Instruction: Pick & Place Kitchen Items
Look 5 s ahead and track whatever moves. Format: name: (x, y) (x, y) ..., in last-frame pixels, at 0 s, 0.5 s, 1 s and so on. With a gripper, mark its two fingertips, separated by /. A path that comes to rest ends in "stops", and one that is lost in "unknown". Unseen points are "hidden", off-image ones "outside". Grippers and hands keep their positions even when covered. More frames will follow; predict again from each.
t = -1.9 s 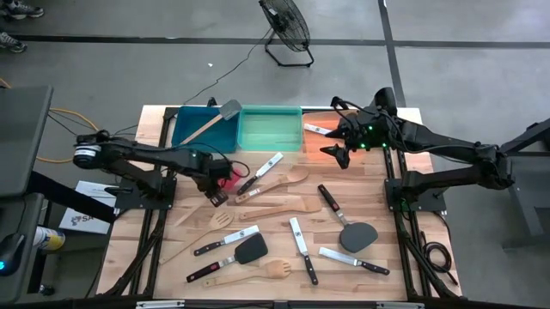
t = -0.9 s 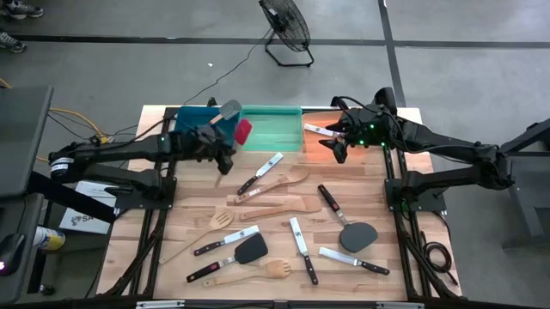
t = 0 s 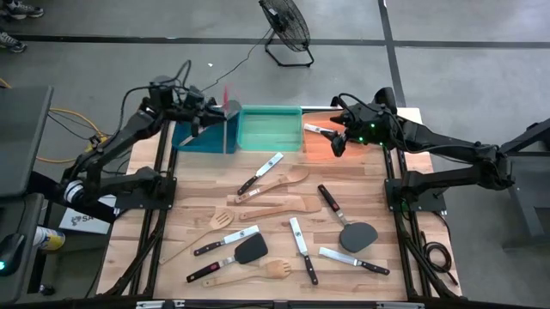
red spatula with wooden handle: (225, 118) (214, 108) (211, 106) (212, 104) (212, 104) (212, 104) (212, 105) (211, 107) (210, 110) (210, 114) (210, 119)
robot's left gripper: (226, 114)/(226, 116) (213, 104)/(213, 106) (212, 102)/(210, 104) (213, 101)/(212, 103) (213, 100)/(212, 102) (213, 100)/(212, 102) (214, 91)/(214, 93) (214, 87)/(216, 89) (211, 99)/(213, 102) (209, 110)/(211, 113) (209, 116)/(211, 118)

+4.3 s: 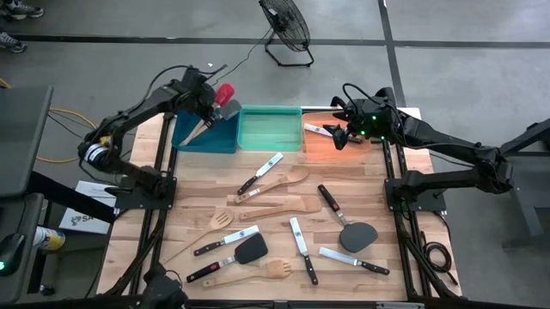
robot's left gripper: (210, 108)/(212, 110) (209, 114)/(211, 117) (209, 117)/(212, 121) (205, 112)/(210, 118) (224, 123)/(228, 128) (236, 142)/(240, 146) (248, 160)/(255, 168) (251, 171)/(257, 179) (251, 174)/(256, 181) (249, 176)/(253, 181) (250, 179)/(252, 181)
robot's right gripper: (323, 126)/(332, 116) (323, 126)/(331, 116) (323, 126)/(331, 116) (323, 127)/(332, 117) (325, 130)/(334, 121) (326, 134)/(335, 124) (325, 136)/(333, 126) stops

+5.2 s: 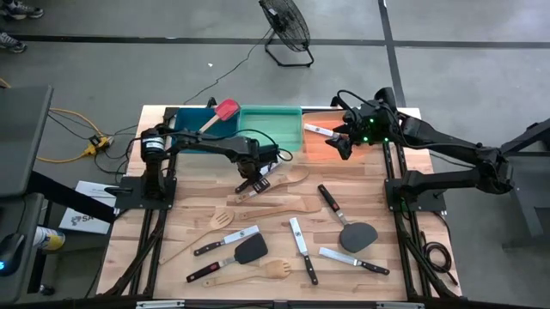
metal icing spatula with black handle: (260, 174) (285, 149) (304, 129) (311, 122) (311, 121) (311, 121) (310, 120) (311, 119) (322, 113) (333, 109) (333, 118)
robot's left gripper: (253, 177)/(255, 180) (272, 162)/(274, 165) (302, 139)/(303, 142) (309, 130)/(310, 133) (310, 130)/(310, 134) (309, 131)/(310, 135) (309, 131)/(310, 134) (307, 128)/(310, 139) (299, 130)/(304, 140) (289, 131)/(295, 142) (278, 127)/(284, 138)
robot's right gripper: (325, 141)/(332, 131) (335, 142)/(341, 131) (334, 144)/(339, 133) (321, 145)/(321, 132) (307, 150)/(305, 136) (301, 149)/(301, 138) (301, 145)/(301, 141) (303, 142)/(304, 138) (325, 132)/(327, 128) (343, 121)/(346, 118) (347, 133)/(349, 130)

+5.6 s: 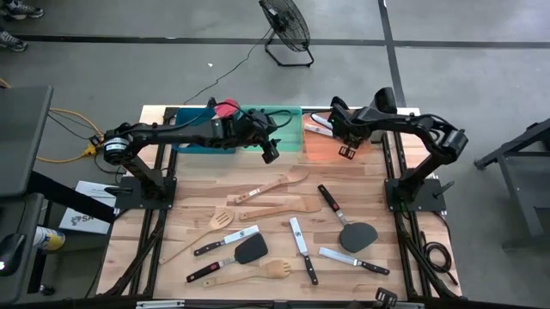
metal icing spatula with black handle: (333, 128) (332, 135) (331, 141) stops
robot's left gripper: (274, 127)/(280, 138) (273, 128)/(279, 139) (271, 130)/(276, 141) (270, 131)/(275, 141) (266, 133)/(271, 144) (260, 138)/(264, 149) (260, 144)/(265, 154) stops
robot's right gripper: (354, 141)/(355, 137) (354, 142)/(357, 136) (349, 142)/(354, 135) (342, 150)/(352, 143) (337, 146)/(348, 142) (336, 171)/(347, 165) (342, 205)/(353, 198) (335, 214)/(345, 207) (335, 216)/(344, 207) (334, 217)/(344, 209) (340, 213)/(342, 212)

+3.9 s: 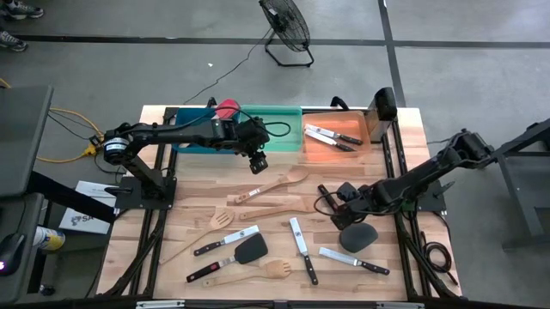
wide dark grey turner: (348, 223) (349, 222) (351, 221) (351, 210) (345, 178) (335, 151) (326, 142) (320, 140) (319, 140) (318, 139) (305, 131)
robot's left gripper: (260, 145)/(265, 155) (261, 145)/(265, 155) (261, 145)/(266, 155) (266, 146)/(269, 157) (281, 130)/(282, 143) (282, 126)/(282, 140) (287, 121)/(288, 135) (290, 123)/(291, 137) (295, 125)/(296, 138) (295, 129)/(295, 135) (293, 129)/(294, 135)
robot's right gripper: (335, 215)/(344, 206) (334, 218)/(344, 209) (340, 213)/(342, 211) (341, 205)/(343, 203) (333, 173)/(335, 170) (323, 144)/(324, 141) (314, 138)/(314, 134) (309, 137)/(309, 133) stops

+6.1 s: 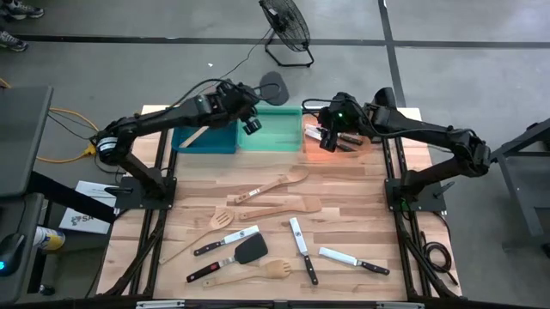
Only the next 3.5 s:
wide dark grey turner: (258, 100) (245, 103) (232, 106) (223, 109) (219, 112) (216, 115) stops
robot's left gripper: (247, 97)/(251, 102) (230, 104)/(234, 108) (216, 114)/(220, 116) (208, 116)/(211, 119) (205, 119)/(209, 121) (196, 123)/(203, 126) (195, 119)/(205, 124) (209, 117)/(216, 121)

